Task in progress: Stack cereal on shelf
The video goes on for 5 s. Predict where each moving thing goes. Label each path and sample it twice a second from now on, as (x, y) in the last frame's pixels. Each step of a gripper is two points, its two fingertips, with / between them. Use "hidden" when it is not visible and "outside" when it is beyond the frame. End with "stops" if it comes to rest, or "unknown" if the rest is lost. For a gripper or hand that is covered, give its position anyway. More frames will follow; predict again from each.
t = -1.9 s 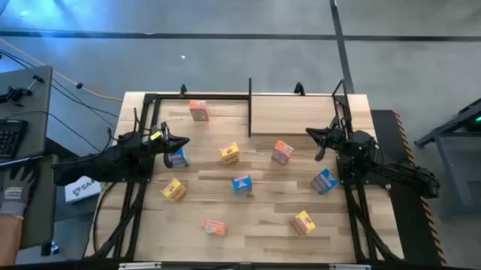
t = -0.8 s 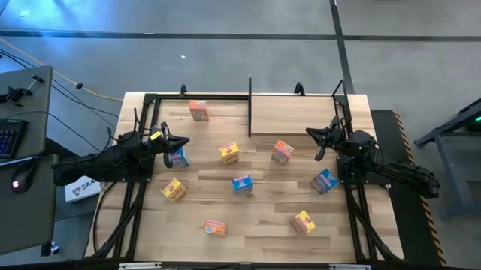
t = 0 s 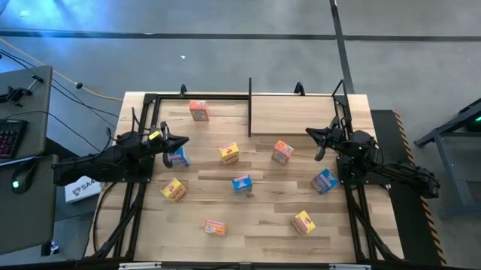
blue cereal box: (325, 181) (325, 181) (325, 181) (325, 181) (325, 181) (324, 182) (323, 182) (321, 183) (314, 173) (302, 147) (292, 122)
robot's right gripper: (306, 129)/(306, 129) (308, 126)/(308, 126) (316, 120)/(316, 120) (300, 131)/(300, 131) (316, 162)/(320, 159) (321, 180)/(332, 171) (322, 185)/(333, 177) (322, 186)/(327, 182) (314, 177)/(319, 173) (304, 136)/(308, 130) (296, 104)/(296, 97)

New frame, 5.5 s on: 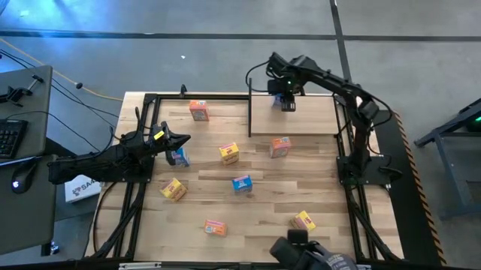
robot's right gripper: (283, 102)/(283, 95) (282, 102)/(282, 94) (282, 101)/(282, 92) (282, 100)/(283, 90) (281, 99)/(281, 89) (278, 90)/(279, 79) (271, 104)/(272, 98) (266, 139)/(266, 139) (285, 193)/(292, 186) (294, 219)/(308, 210) (296, 225)/(310, 216)

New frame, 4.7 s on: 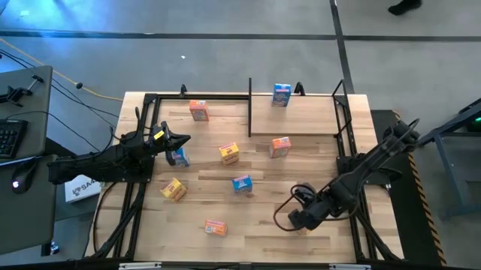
yellow cereal box: (303, 223) (303, 223) (303, 223) (302, 187) (301, 150) (305, 127) (310, 107) (306, 100) (303, 99) stops
robot's right gripper: (295, 221)/(309, 213) (300, 227)/(313, 218) (302, 225)/(309, 220) (296, 216)/(303, 210) (297, 163)/(301, 155) (302, 114)/(304, 105) (311, 104)/(313, 96) (308, 102)/(309, 94) (303, 103)/(303, 95) (303, 100)/(304, 92) (303, 99)/(303, 91)

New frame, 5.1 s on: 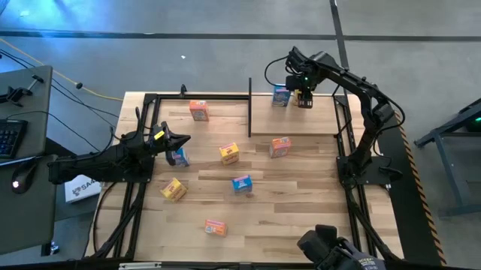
orange cereal box: (280, 147) (280, 147) (280, 147) (280, 147) (280, 147) (280, 147) (280, 147) (280, 146) (285, 136) (304, 119) (317, 108)
robot's right gripper: (302, 99)/(303, 91) (302, 99)/(303, 91) (302, 99)/(304, 88) (300, 94)/(303, 83) (285, 108)/(285, 107) (283, 143)/(285, 133) (280, 154)/(281, 137) (280, 150)/(280, 141) (281, 141)/(281, 134) (310, 118)/(311, 111) (319, 108)/(321, 101)

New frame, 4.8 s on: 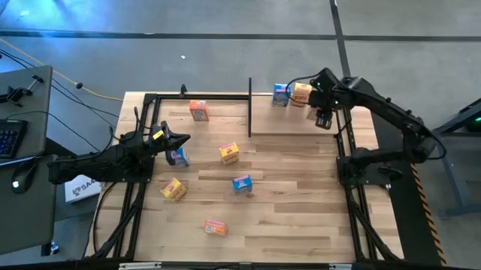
orange cereal box: (317, 110) (318, 106) (319, 103) (319, 100) stops
robot's right gripper: (318, 113)/(320, 106) (318, 106)/(320, 100) (319, 105)/(322, 99) (320, 104)/(324, 94) (320, 97)/(326, 87) (319, 90)/(323, 83) (329, 106)/(329, 105) (330, 98)/(330, 98) (329, 95)/(329, 95) (315, 95)/(315, 95) (293, 100)/(293, 100)

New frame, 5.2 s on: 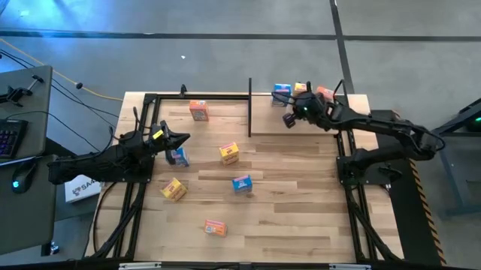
yellow cereal box: (229, 153) (229, 153) (229, 153) (229, 153) (229, 153) (229, 153) (229, 153) (229, 154) (230, 158) (230, 163) (231, 166)
robot's left gripper: (190, 135)/(190, 135) (191, 134)/(191, 134) (195, 140)/(195, 140) (202, 145)/(202, 148) (215, 144)/(218, 153) (224, 143)/(229, 155) (226, 144)/(231, 157) (227, 150)/(229, 161) (227, 153)/(229, 162) (225, 156)/(225, 165) (228, 157)/(229, 166)
robot's right gripper: (293, 104)/(293, 104) (286, 114)/(286, 114) (278, 124)/(278, 124) (275, 135)/(276, 131) (273, 146)/(277, 134) (273, 147)/(277, 134) (273, 150)/(277, 137) (273, 150)/(277, 137) (273, 150)/(277, 137) (273, 150)/(277, 137) (272, 146)/(276, 133)

